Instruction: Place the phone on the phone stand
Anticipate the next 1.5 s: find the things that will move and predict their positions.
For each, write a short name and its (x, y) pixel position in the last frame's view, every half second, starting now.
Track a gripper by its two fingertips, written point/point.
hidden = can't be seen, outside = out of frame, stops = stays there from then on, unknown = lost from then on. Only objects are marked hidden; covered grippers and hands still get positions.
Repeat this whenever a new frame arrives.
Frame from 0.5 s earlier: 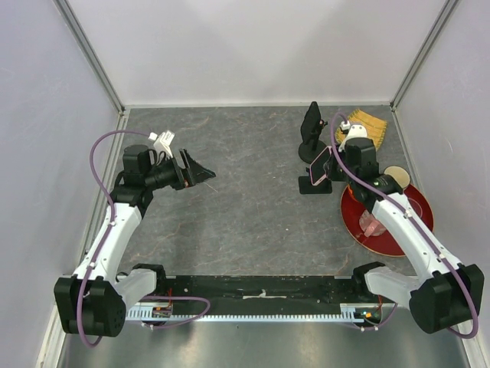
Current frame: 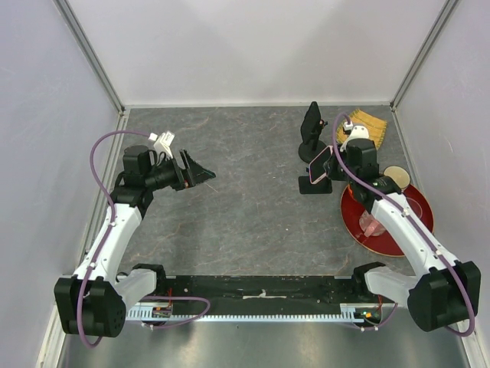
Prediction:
robot's right gripper: (328, 165)/(330, 165) (326, 166)/(328, 166) (323, 164)/(332, 165) (326, 165)/(353, 168)

